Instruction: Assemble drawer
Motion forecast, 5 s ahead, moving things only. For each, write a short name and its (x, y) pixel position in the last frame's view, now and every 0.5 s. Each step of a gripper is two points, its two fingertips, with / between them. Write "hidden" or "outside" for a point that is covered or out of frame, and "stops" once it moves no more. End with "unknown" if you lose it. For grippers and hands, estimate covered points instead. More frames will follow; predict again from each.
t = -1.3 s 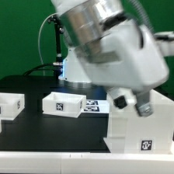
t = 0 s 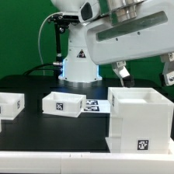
white drawer housing: (139, 121) (139, 121) (139, 121) (139, 121) (139, 121) (140, 121) (143, 121) (143, 121) (143, 122) stops
gripper: (132, 86)/(165, 83) (105, 79)/(142, 74) (102, 88)/(136, 83) (101, 95)/(136, 91) (100, 102)/(134, 99) (104, 108)/(132, 105) (116, 107)/(118, 107) (117, 107)/(119, 107) (114, 108)/(121, 107) (90, 86)/(123, 84) (81, 73)/(116, 72)

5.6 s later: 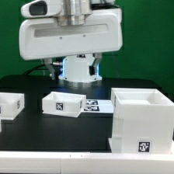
white drawer with knob: (3, 105) (3, 105) (3, 105) (3, 105) (3, 105) (3, 105) (3, 105) (3, 105) (3, 105) (3, 105) (4, 101)
gripper: (57, 79)/(87, 75) (54, 79)/(84, 76) (35, 83)/(61, 77) (26, 82)/(47, 77) (15, 82)/(34, 76) (7, 85)/(17, 79) (6, 86)/(16, 80) (3, 97)/(10, 88) (3, 105)/(11, 95) (5, 102)/(9, 98) (5, 98)/(6, 98)

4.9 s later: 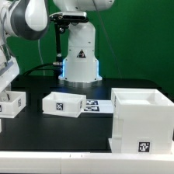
white drawer with knob: (4, 104) (4, 87) (18, 96) (19, 98) (33, 105) (49, 113) (62, 121) (76, 129) (85, 135) (93, 138) (101, 140)
gripper: (6, 100)/(7, 99) (7, 84)/(7, 84) (22, 89)/(22, 89) (21, 90)/(22, 90) (39, 101)/(39, 101) (38, 102)/(38, 102) (60, 114)/(60, 113) (72, 120)/(72, 120) (78, 127)/(78, 126) (89, 128)/(89, 127) (91, 132)/(91, 131)

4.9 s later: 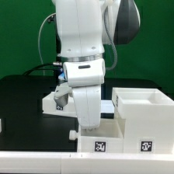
white drawer with knob: (100, 140) (106, 141) (111, 142) (111, 143) (111, 143) (117, 142) (131, 142) (135, 142) stops
gripper: (90, 131)/(90, 130) (97, 133)/(97, 132) (101, 133)/(101, 132) (96, 122)/(95, 112) (55, 131)/(59, 116) (72, 141)/(74, 125) (97, 141)/(96, 126) (100, 143)/(98, 127) (99, 143)/(99, 128) (80, 127)/(85, 113) (77, 126)/(82, 113)

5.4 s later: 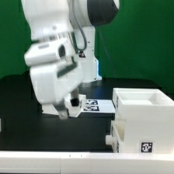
gripper: (65, 117)/(74, 107) (63, 110)/(77, 102) (55, 99)/(76, 96) (59, 98)/(81, 94) (69, 92)/(94, 91) (66, 95)/(90, 94) (68, 99)/(91, 100) (76, 100)/(97, 101) (79, 100)/(100, 101) (79, 100)/(101, 101) (69, 99)/(90, 100)

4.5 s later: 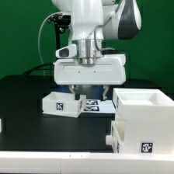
white drawer tray: (64, 104) (64, 104) (64, 104) (65, 104) (63, 105) (55, 107) (48, 114) (46, 119) (46, 123) (46, 129) (46, 130)
gripper: (79, 100)/(101, 101) (69, 99)/(90, 100) (71, 100)/(92, 101) (77, 100)/(85, 101) (80, 100)/(81, 100) (71, 100)/(72, 100) (66, 103)/(68, 103) (68, 109)/(69, 109) (62, 111)/(63, 111) (60, 114)/(67, 112) (50, 127)/(68, 120)

